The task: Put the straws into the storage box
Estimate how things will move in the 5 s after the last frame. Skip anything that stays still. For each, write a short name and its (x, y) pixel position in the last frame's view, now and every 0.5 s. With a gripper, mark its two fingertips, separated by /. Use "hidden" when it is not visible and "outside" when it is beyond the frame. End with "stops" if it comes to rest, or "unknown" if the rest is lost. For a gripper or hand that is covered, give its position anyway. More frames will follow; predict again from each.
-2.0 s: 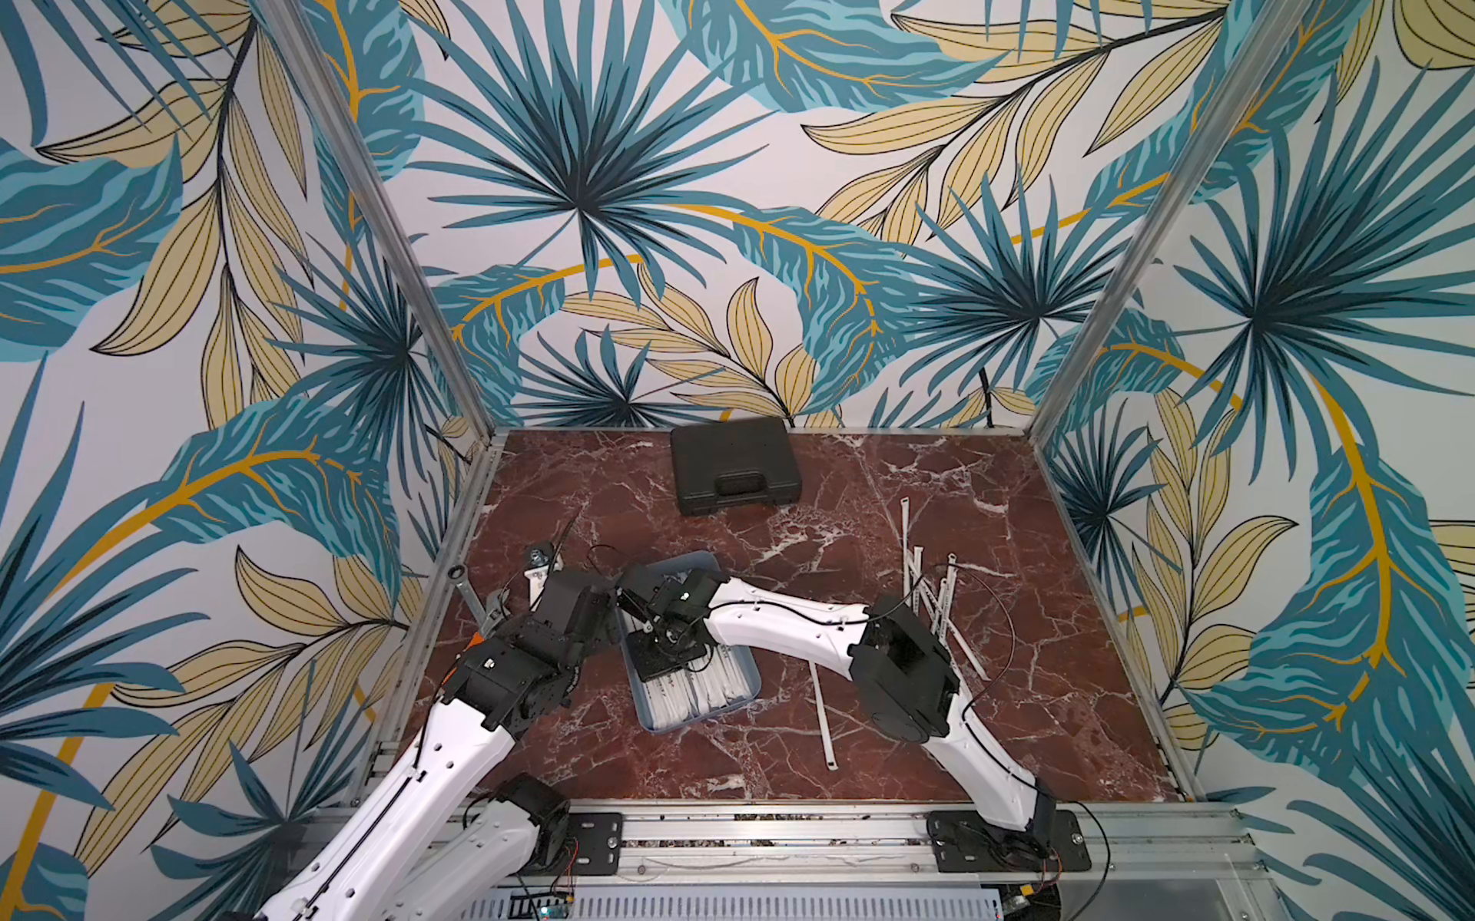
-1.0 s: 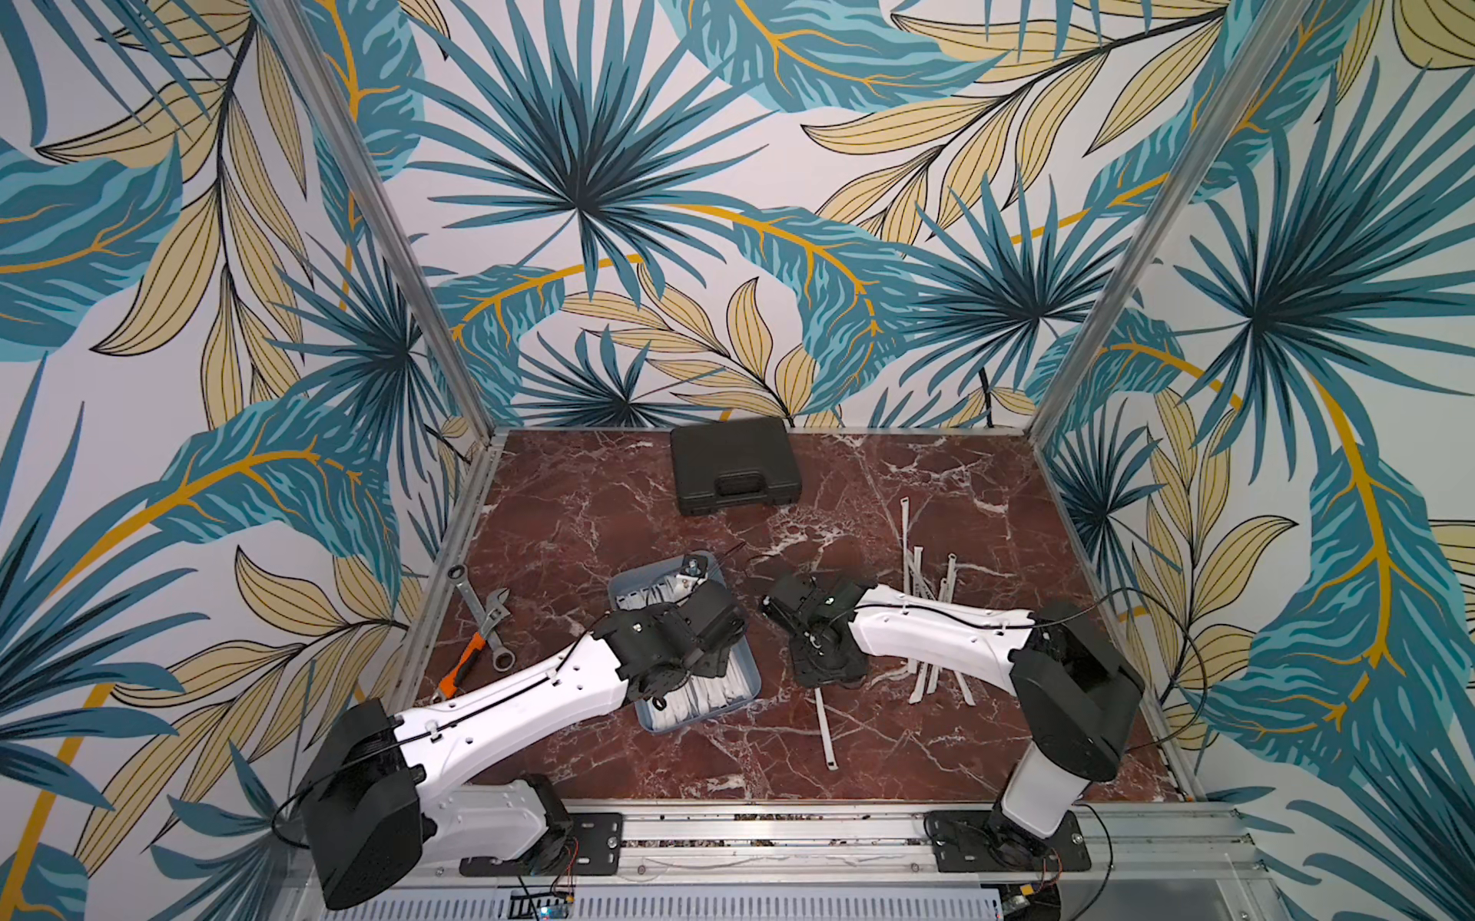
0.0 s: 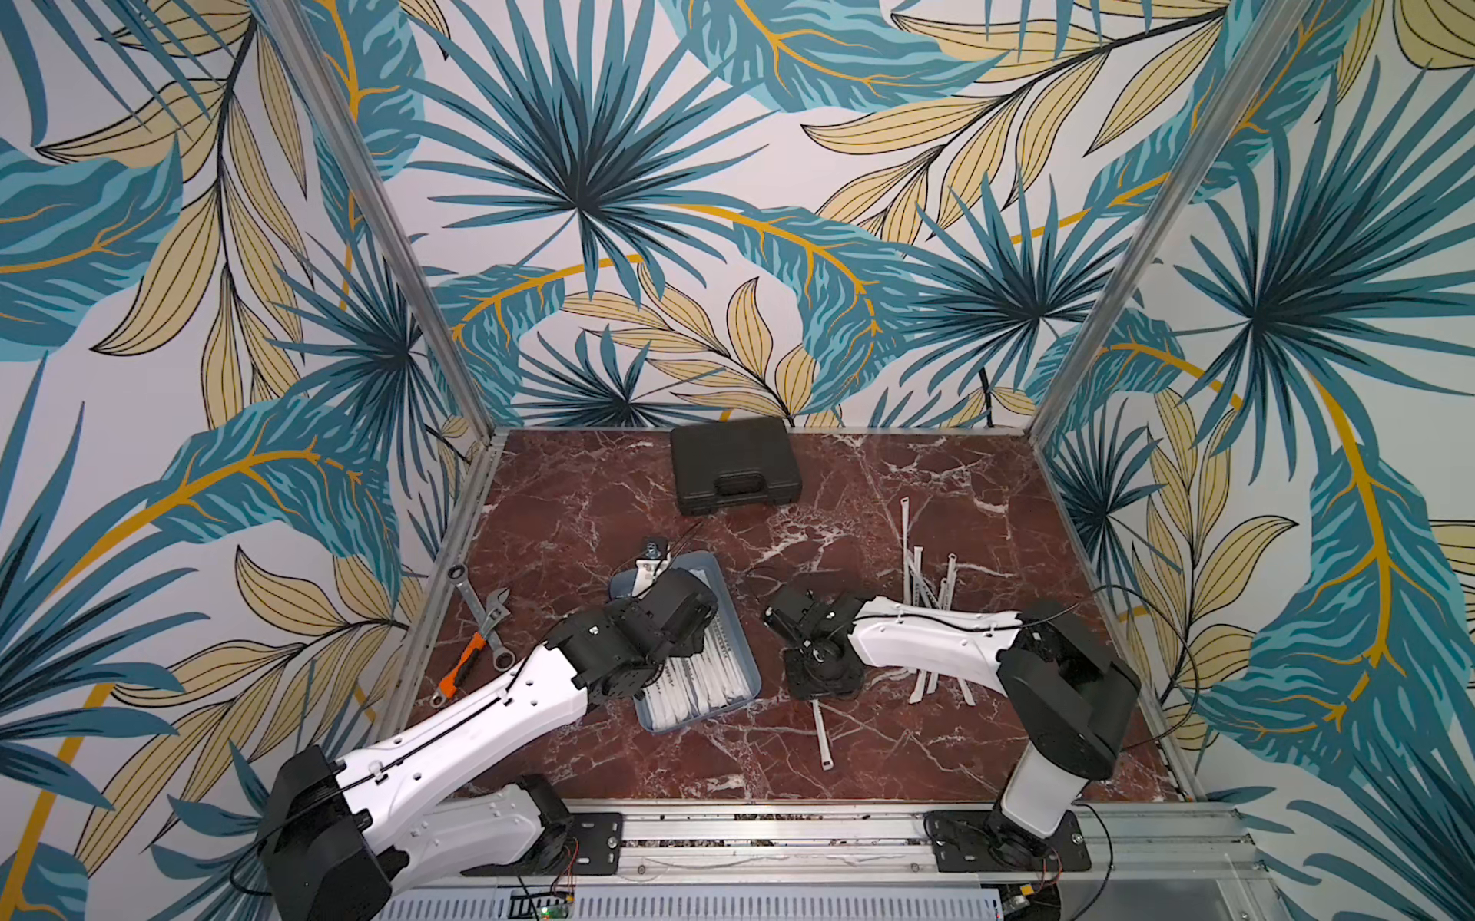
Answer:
white wrapped straw: (816, 698) (810, 692) (759, 666) (689, 644) stops
white wrapped straw: (933, 633) (933, 633) (933, 633) (933, 633) (933, 633) (933, 633) (933, 633) (902, 633) (862, 639) (844, 652) (835, 649)
white wrapped straw: (913, 608) (913, 608) (913, 608) (913, 608) (912, 608) (912, 607) (911, 606) (892, 609) (854, 616) (814, 624) (814, 624)
white wrapped straw: (906, 555) (906, 555) (906, 555) (906, 555) (906, 555) (908, 555) (910, 555) (901, 556) (864, 560) (809, 566) (809, 566)
white wrapped straw: (940, 626) (940, 626) (940, 626) (940, 626) (940, 627) (938, 627) (936, 628) (909, 630) (882, 638) (880, 652) (880, 652)
white wrapped straw: (947, 640) (947, 640) (947, 640) (947, 640) (947, 640) (947, 640) (947, 640) (963, 635) (980, 631) stops
robot's left gripper: (635, 610)/(690, 611) (607, 609)/(664, 603) (586, 611)/(642, 602) (552, 615)/(609, 598) (555, 615)/(612, 599) (634, 606)/(688, 607) (674, 612)/(726, 616) (664, 602)/(718, 605) (649, 593)/(704, 593) (638, 596)/(693, 595) (630, 598)/(685, 596)
robot's right gripper: (801, 691)/(824, 689) (807, 685)/(810, 684) (758, 647)/(760, 646) (657, 637)/(660, 636) (654, 649)/(665, 646) (824, 565)/(857, 571) (893, 584)/(931, 594) (893, 584)/(914, 590) (821, 593)/(834, 594) (826, 608)/(847, 610) (835, 629)/(842, 630)

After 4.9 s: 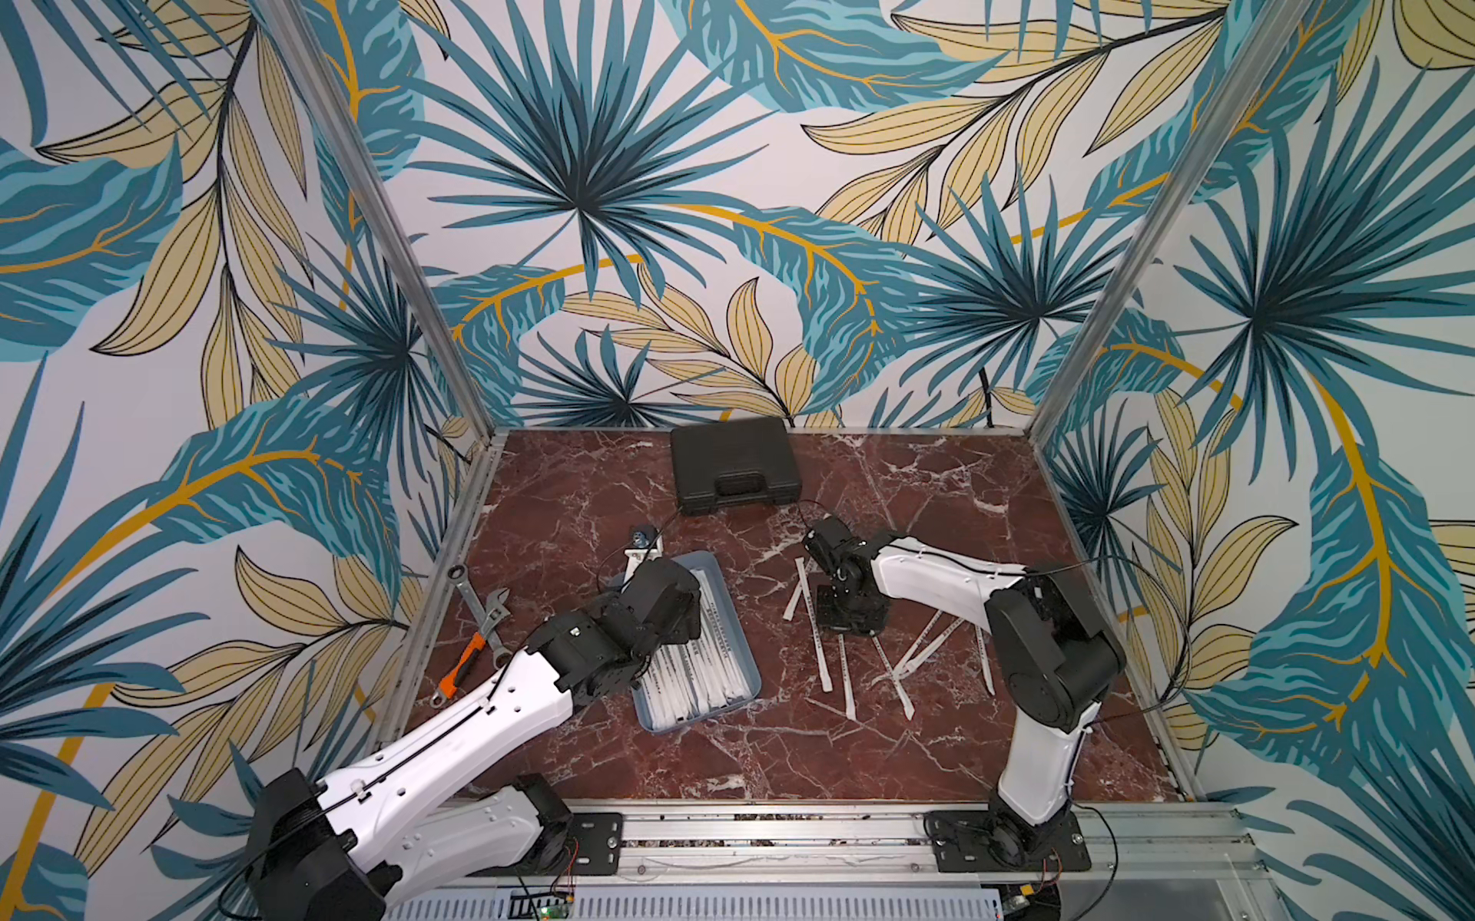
white wrapped straw: (844, 652) (800, 640) (682, 640) stops
white wrapped straw: (814, 624) (814, 624) (814, 624) (814, 624) (814, 624) (809, 624) (748, 631) (687, 641) stops
robot's left gripper: (634, 596)/(689, 595) (574, 599)/(629, 585) (549, 613)/(604, 594) (555, 617)/(610, 599) (646, 627)/(699, 630) (663, 635)/(715, 640) (592, 611)/(647, 599) (535, 626)/(592, 605) (547, 625)/(604, 606) (559, 623)/(614, 605) (564, 620)/(619, 606)
robot's right gripper: (835, 630)/(845, 630) (788, 611)/(791, 610) (663, 627)/(665, 627) (661, 636)/(670, 634) (787, 613)/(810, 612) (802, 627)/(814, 626) (769, 623)/(773, 622) (661, 631)/(664, 630) (665, 643)/(668, 642) (676, 633)/(680, 632) (720, 603)/(744, 601)

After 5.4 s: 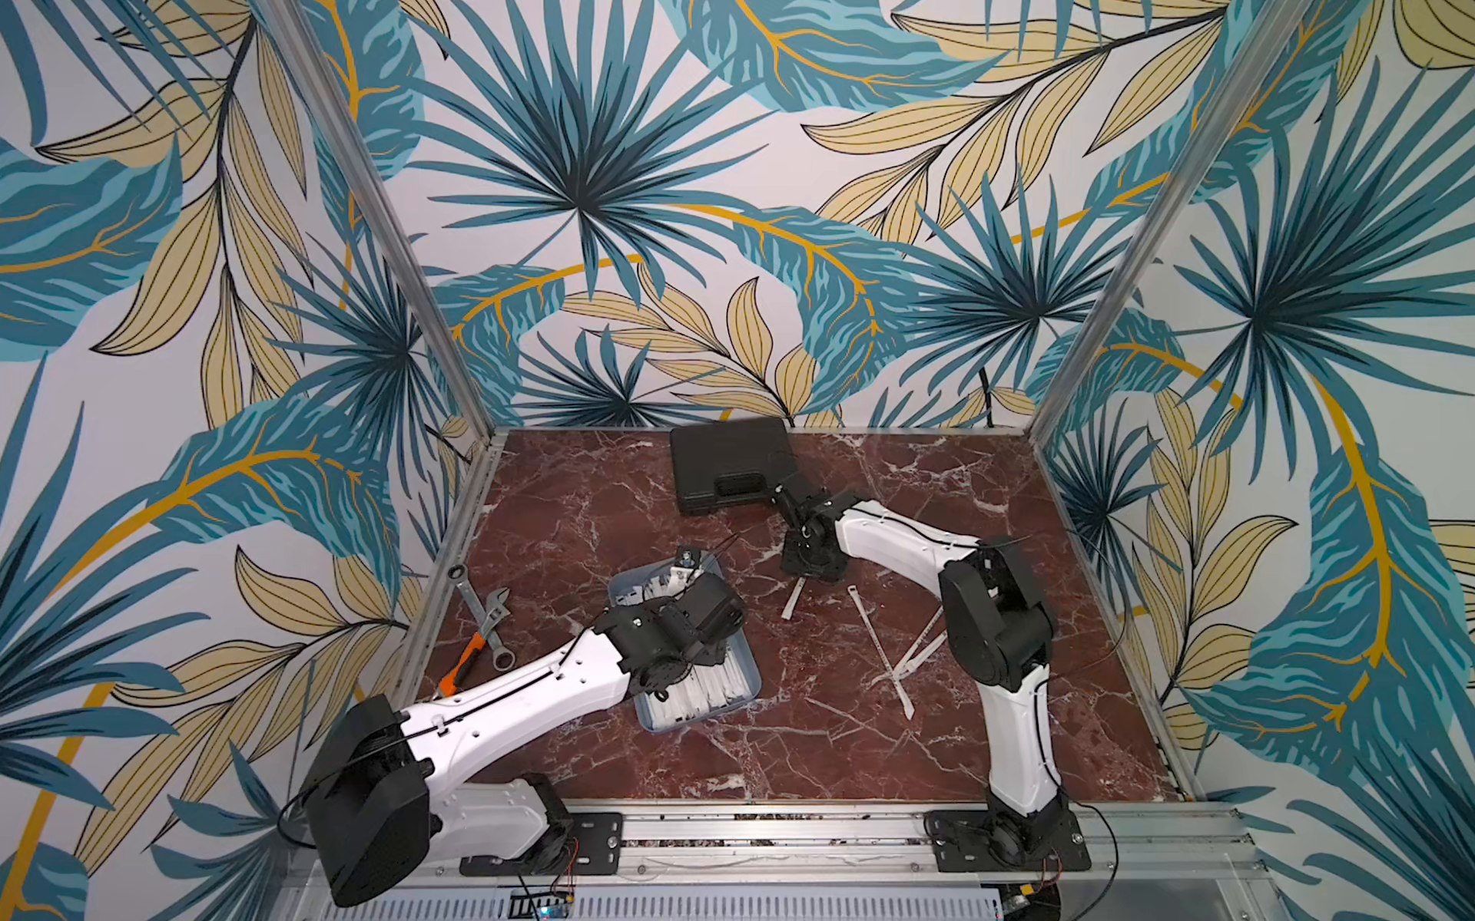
white wrapped straw: (809, 566) (806, 569) (742, 605) (707, 635) stops
white wrapped straw: (880, 652) (880, 652) (880, 652) (880, 652) (880, 652) (879, 652) (804, 631) (729, 623) (717, 633) stops
robot's left gripper: (660, 620)/(712, 625) (656, 613)/(708, 616) (589, 607)/(643, 596) (589, 611)/(642, 600) (632, 614)/(684, 613) (718, 632)/(768, 645) (682, 607)/(735, 612) (601, 615)/(655, 604) (602, 621)/(655, 611) (643, 610)/(696, 610) (736, 629)/(785, 645)
robot's right gripper: (795, 567)/(820, 571) (806, 571)/(809, 572) (698, 613)/(700, 613) (690, 644)/(693, 643) (787, 604)/(805, 604) (871, 655)/(889, 656) (851, 644)/(853, 643) (710, 615)/(711, 615) (726, 627)/(732, 625) (826, 588)/(845, 589) (929, 617)/(962, 636)

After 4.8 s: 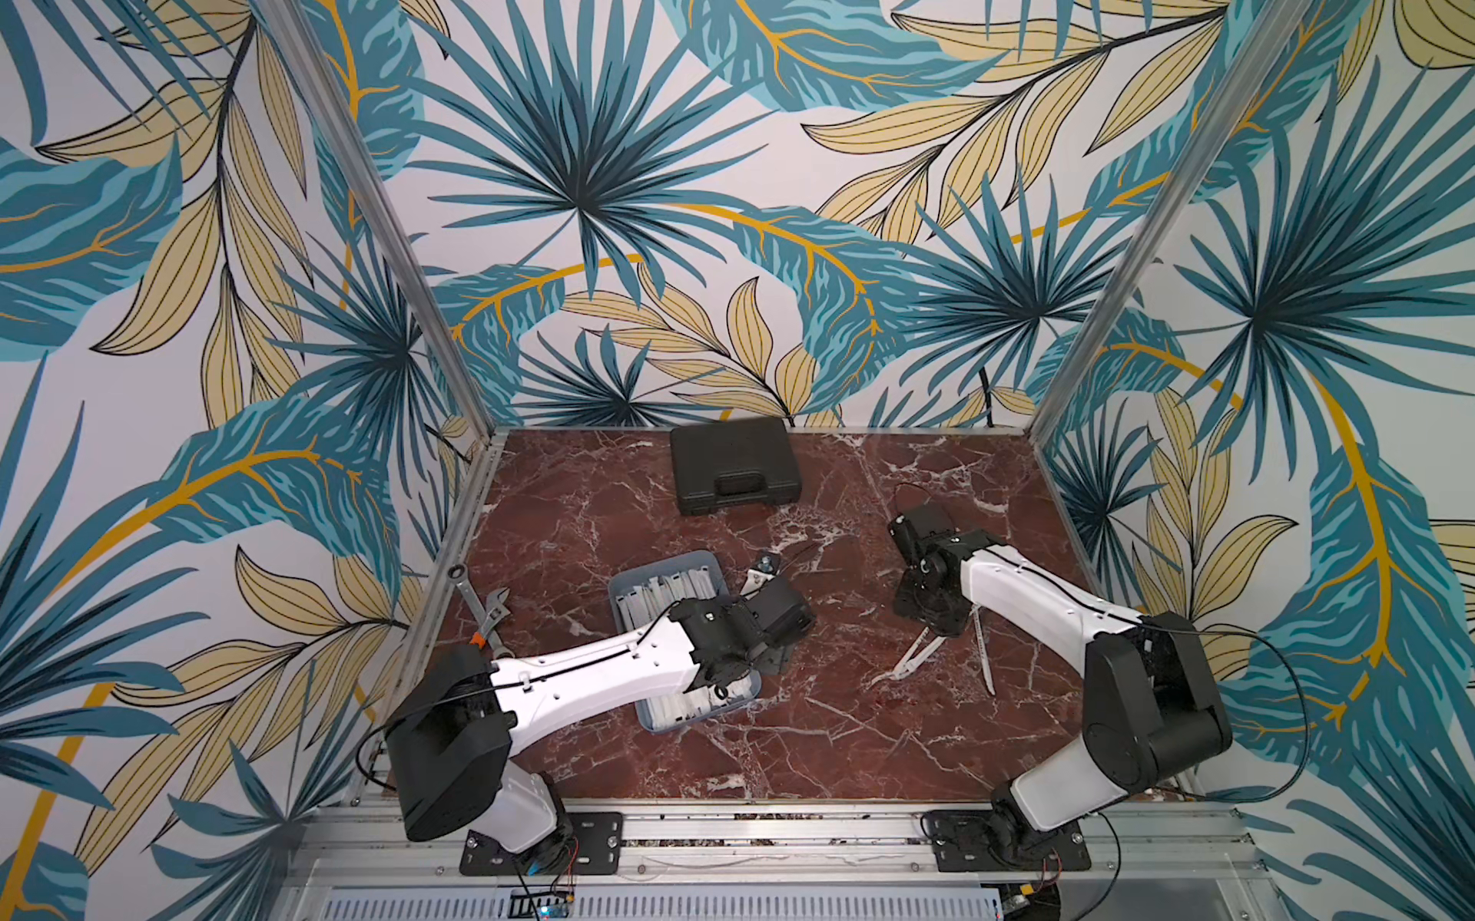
white wrapped straw: (931, 622) (931, 622) (920, 624) (847, 643) (823, 649) (823, 649) (823, 651) (765, 637) (716, 629) stops
white wrapped straw: (950, 631) (947, 629) (926, 621) (848, 633) (834, 635) stops
white wrapped straw: (980, 631) (980, 631) (969, 624) (898, 573) (890, 555) stops
robot's left gripper: (731, 623)/(781, 637) (728, 620)/(778, 635) (670, 603)/(723, 608) (651, 602)/(705, 605) (641, 603)/(695, 605) (627, 610)/(681, 609) (632, 612)/(686, 611) (591, 611)/(646, 602) (580, 618)/(635, 606) (584, 618)/(638, 607) (692, 635)/(742, 644)
robot's right gripper: (910, 612)/(941, 624) (924, 620)/(952, 638) (919, 623)/(926, 627) (836, 638)/(841, 638) (823, 634)/(844, 630) (827, 651)/(844, 648) (820, 658)/(828, 655) (751, 618)/(754, 617) (721, 631)/(723, 630) (735, 622)/(746, 618) (823, 630)/(840, 627)

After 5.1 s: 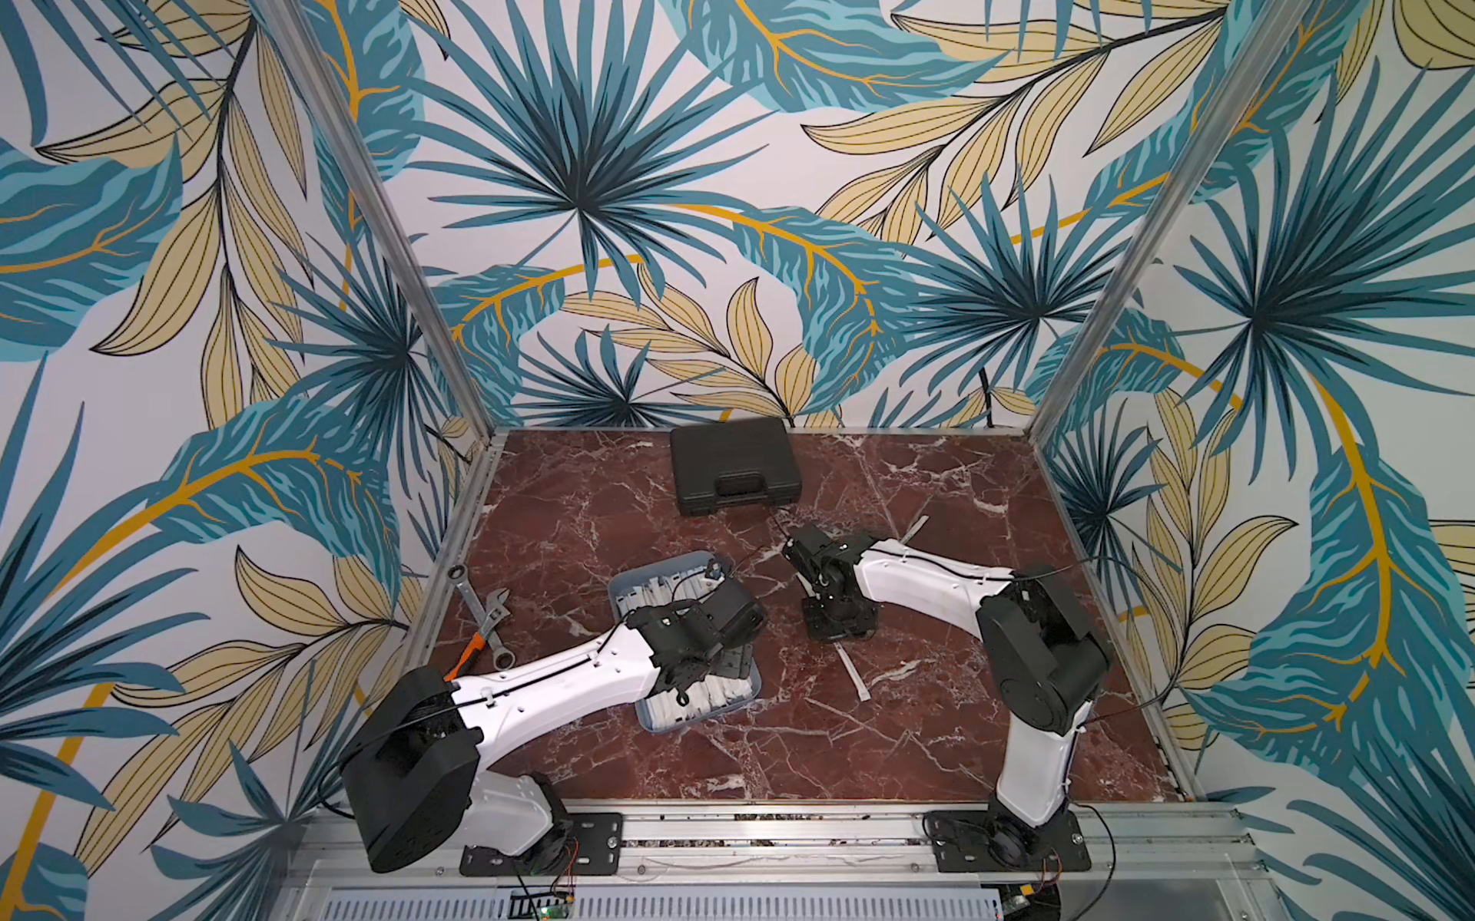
white wrapped straw: (834, 635) (766, 627) (709, 622) (713, 633) stops
white wrapped straw: (890, 555) (890, 555) (890, 555) (890, 555) (890, 555) (889, 555) (876, 560) (818, 585) (761, 611) (714, 631) (714, 631)
robot's left gripper: (693, 637)/(742, 646) (642, 606)/(695, 604) (587, 614)/(640, 603) (590, 617)/(642, 607) (712, 617)/(761, 629) (714, 607)/(764, 619) (610, 577)/(664, 570) (547, 607)/(601, 589) (551, 611)/(604, 593) (523, 617)/(583, 595) (499, 568)/(564, 551)
robot's right gripper: (825, 638)/(840, 636) (802, 629)/(806, 628) (705, 621)/(708, 620) (721, 621)/(734, 618) (869, 552)/(893, 560) (882, 558)/(893, 562) (869, 558)/(872, 559) (675, 626)/(677, 625) (675, 647)/(688, 643) (752, 579)/(798, 570) (939, 533)/(1003, 543)

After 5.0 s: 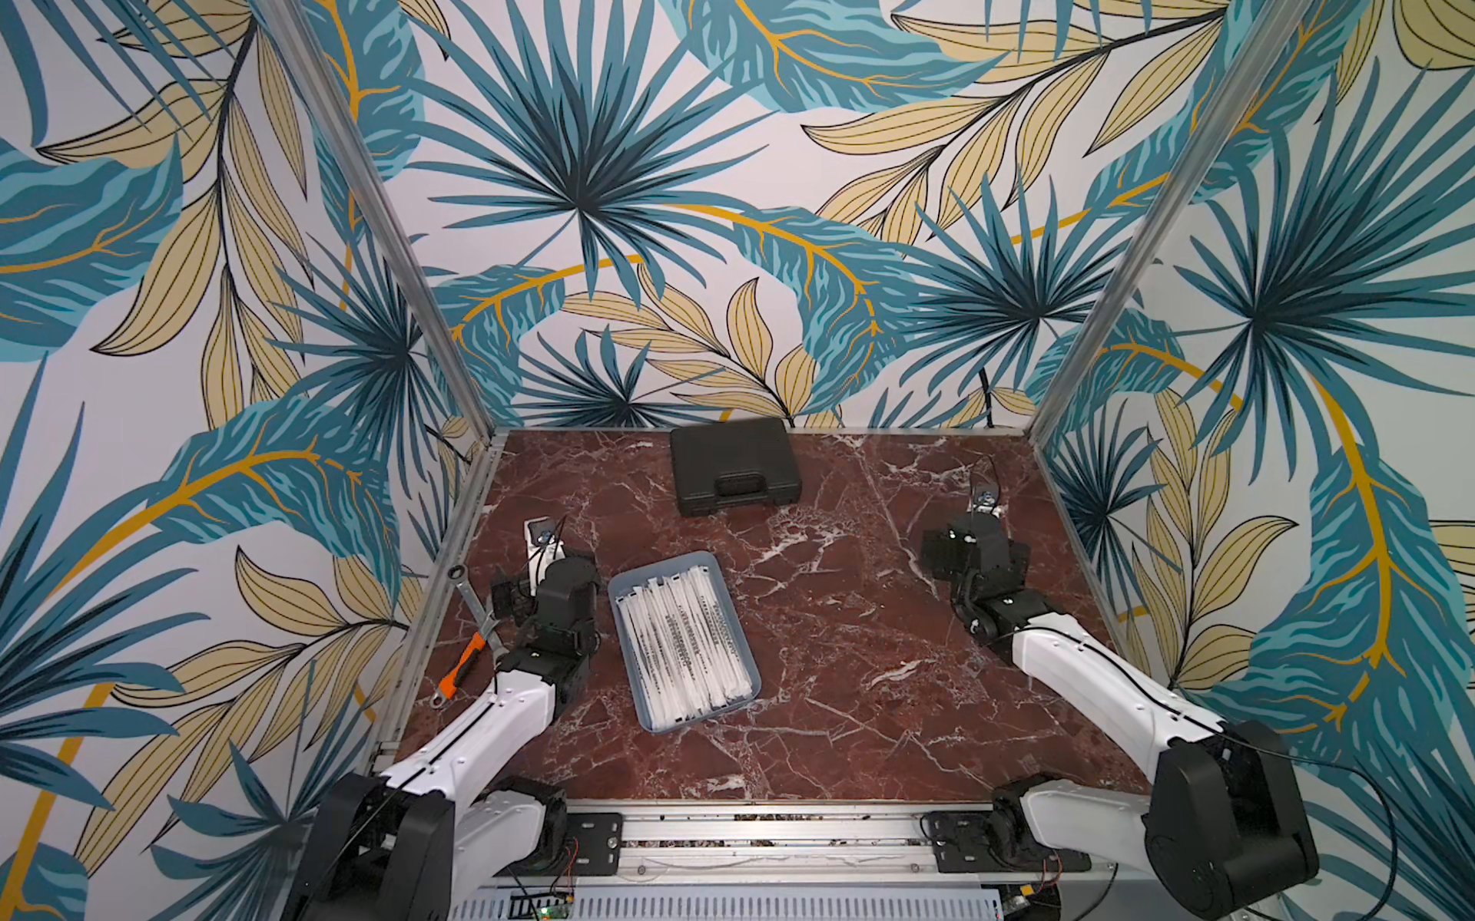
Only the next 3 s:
robot's left gripper: (499, 568)/(564, 551) (528, 556)/(589, 551) stops

